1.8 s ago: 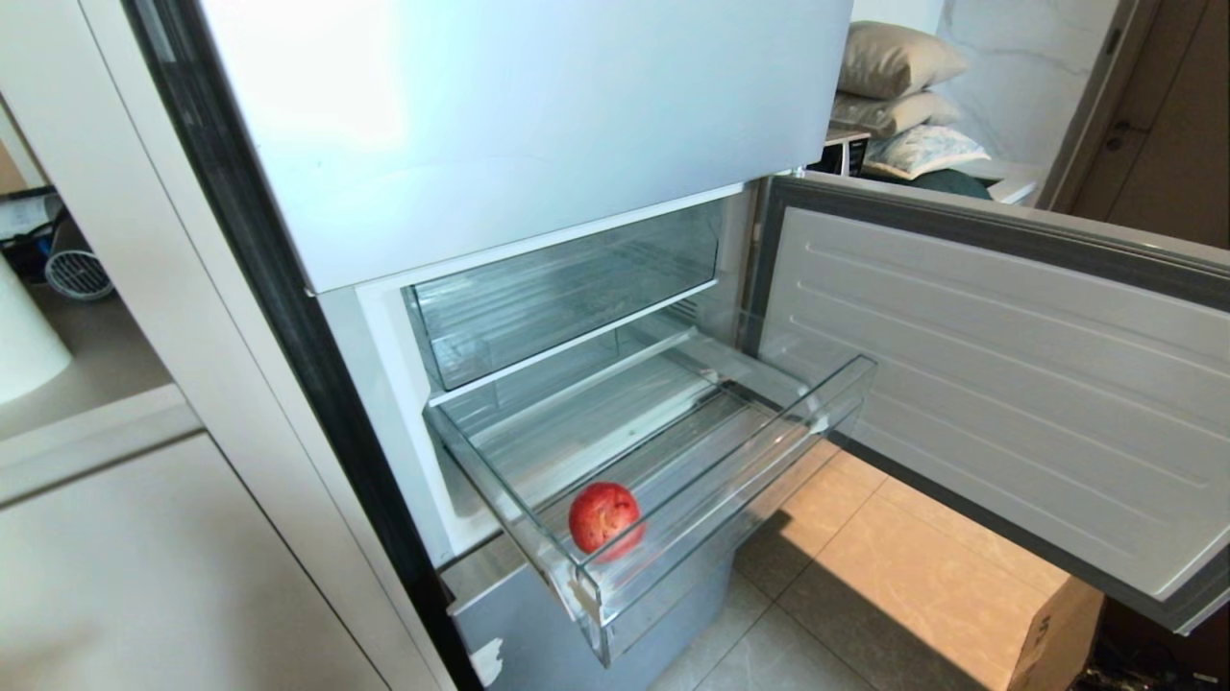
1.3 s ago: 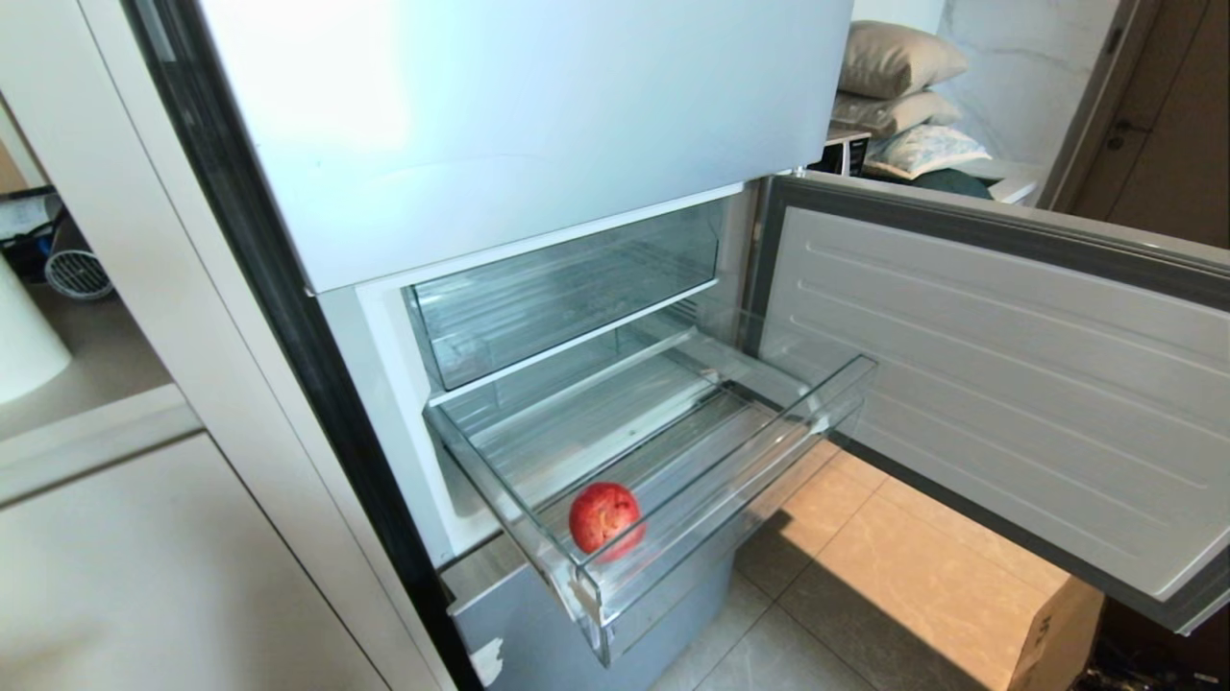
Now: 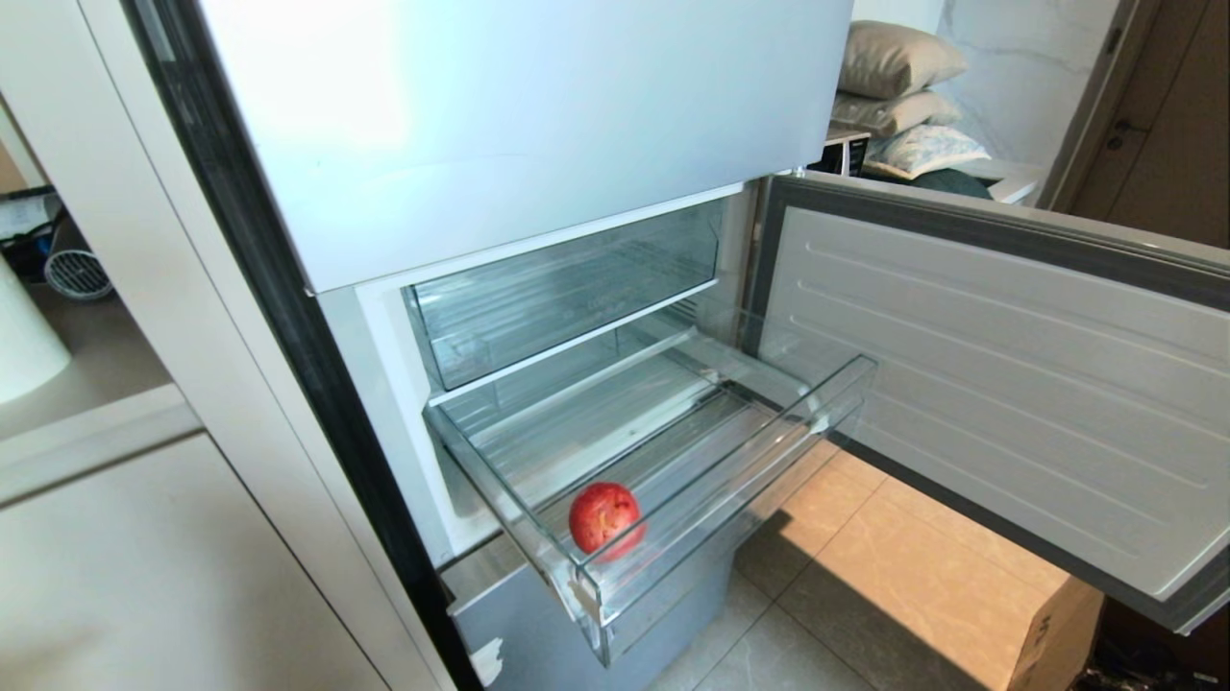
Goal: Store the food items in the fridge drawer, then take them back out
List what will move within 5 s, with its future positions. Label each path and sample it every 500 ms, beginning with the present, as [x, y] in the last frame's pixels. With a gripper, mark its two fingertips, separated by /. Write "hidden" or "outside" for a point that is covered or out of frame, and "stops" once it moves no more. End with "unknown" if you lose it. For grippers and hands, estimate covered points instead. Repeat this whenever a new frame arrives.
red apple: [605, 520] [605, 520] [605, 520] [605, 520] [605, 520] [605, 520] [605, 520] [634, 519] [730, 531] [856, 551] [878, 559]

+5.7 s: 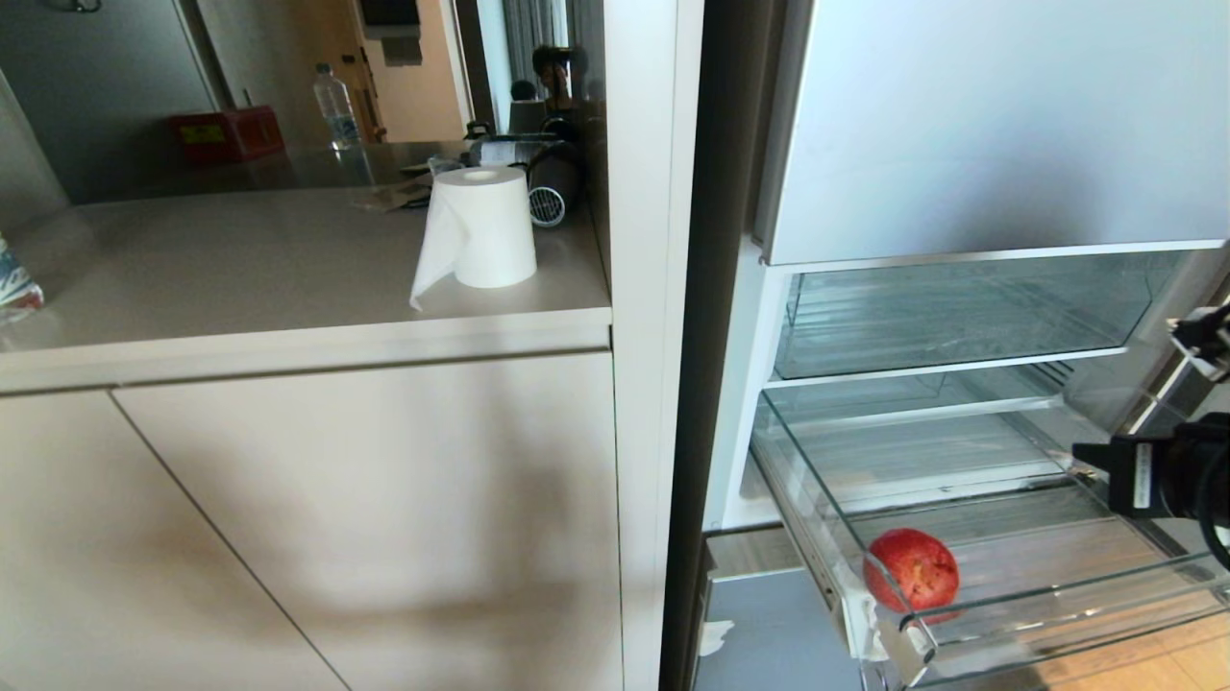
red apple: [911, 572] [911, 572] [911, 572] [911, 572] [911, 572] [946, 541] [981, 509] hidden hidden hidden hidden
black robot gripper: [1072, 451]/[1086, 440] [957, 483]/[980, 465] [873, 528]/[903, 505] [871, 553]/[896, 530] [880, 560]/[896, 539] [907, 534]/[923, 513] [934, 508]/[950, 487] outside outside outside outside

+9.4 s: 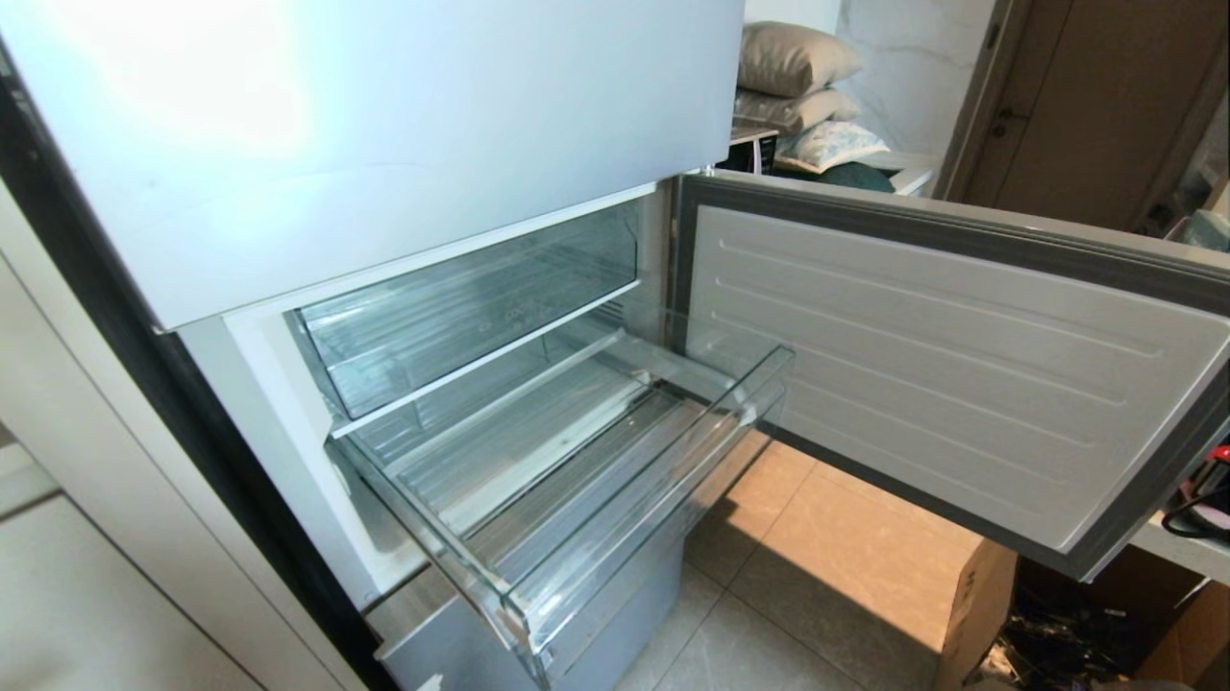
red apple: [1228, 464] [1221, 473] [1216, 480] [1214, 484] [1213, 484] [1213, 484] [1213, 484] [1213, 484] [1213, 484] hidden hidden

